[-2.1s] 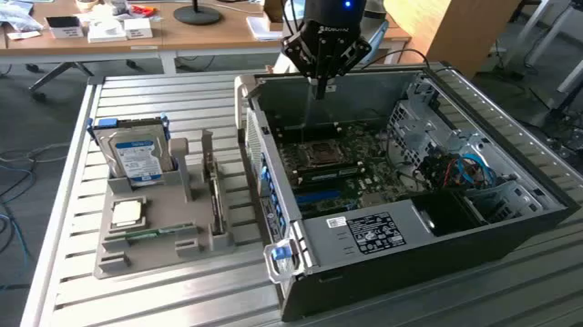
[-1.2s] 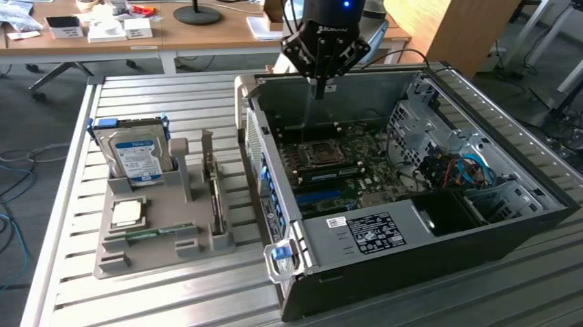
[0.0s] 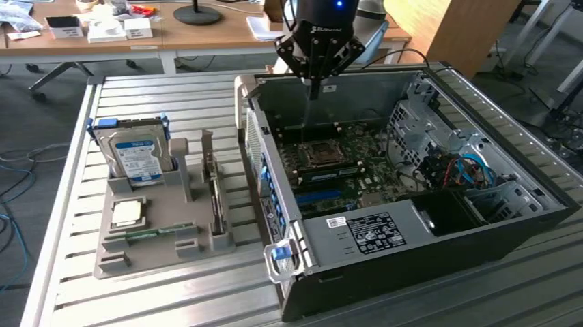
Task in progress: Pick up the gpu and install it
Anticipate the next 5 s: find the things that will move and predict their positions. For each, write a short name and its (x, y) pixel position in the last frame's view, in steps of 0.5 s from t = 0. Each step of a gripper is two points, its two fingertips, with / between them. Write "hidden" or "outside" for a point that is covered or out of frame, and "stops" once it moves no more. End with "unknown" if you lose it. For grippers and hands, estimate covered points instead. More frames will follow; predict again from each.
gripper: (312, 96)/(311, 96) (308, 96)/(308, 96) (304, 97)/(304, 97) (301, 97)/(301, 97) (298, 97)/(297, 97) (295, 98)/(295, 98) (292, 98)/(292, 98) (290, 98)/(290, 98) (289, 98)/(288, 98) stops

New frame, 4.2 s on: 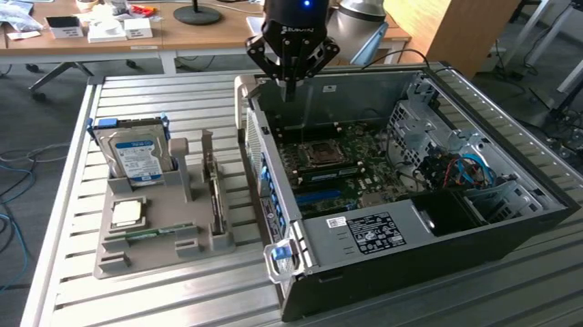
gripper: (288, 98)/(287, 98) (286, 98)/(286, 98) (284, 98)/(284, 98) (283, 99)/(283, 99) (281, 99)/(281, 99) (280, 99)/(280, 99) (278, 99)/(278, 99) (277, 99)/(277, 99) stops

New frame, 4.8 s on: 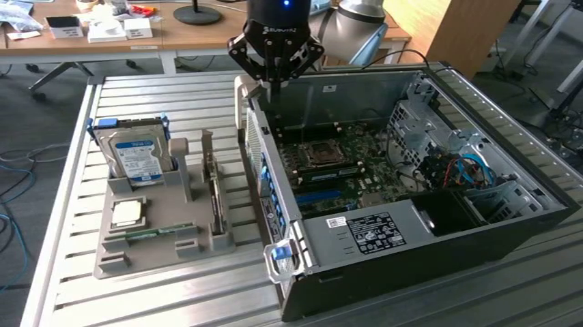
gripper: (273, 99)/(273, 99) (271, 100)/(271, 100) (268, 100)/(268, 100) (264, 100)/(263, 100) (258, 101)/(257, 101) (252, 101)/(252, 101) (248, 102)/(248, 102) (246, 102)/(246, 102) (242, 102)/(242, 102) stops

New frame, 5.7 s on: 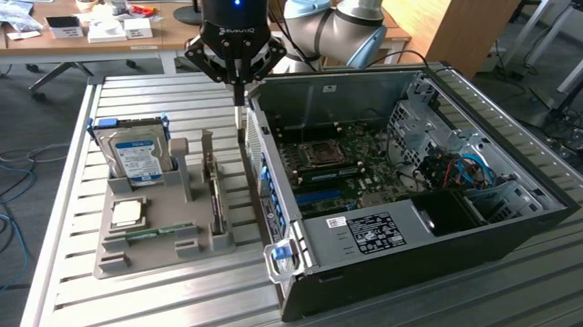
gripper: (239, 103)/(238, 103) (239, 103)/(238, 103) (238, 103)/(237, 103) (236, 103)/(235, 103) (232, 103)/(232, 103) (230, 103)/(229, 103) (226, 104)/(225, 104) (221, 104)/(220, 104) stops

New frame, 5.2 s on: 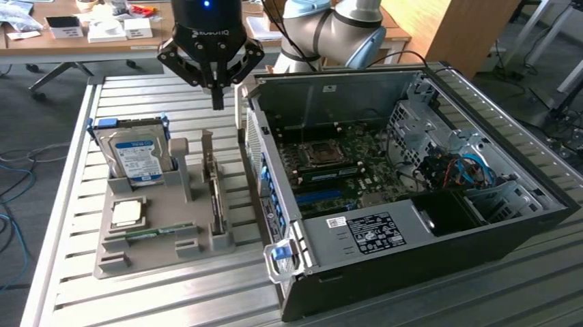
gripper: (218, 106)/(218, 106) (218, 107)/(218, 107) (218, 107)/(218, 107) (218, 108)/(218, 108) (218, 109)/(218, 109) (219, 111)/(218, 111) (220, 114)/(219, 114) (217, 117)/(217, 117) (215, 121)/(215, 121) (215, 127)/(214, 127) (214, 133)/(214, 133)

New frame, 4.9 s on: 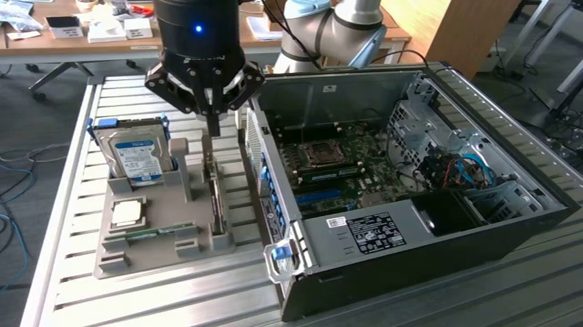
gripper: (214, 132)/(214, 132) (214, 136)/(213, 136) (210, 137)/(210, 137) (208, 138)/(208, 138) (208, 138)/(208, 138) (208, 138)/(208, 138) (208, 138)/(208, 138) (213, 137)/(203, 138) (220, 136)/(196, 138) stops

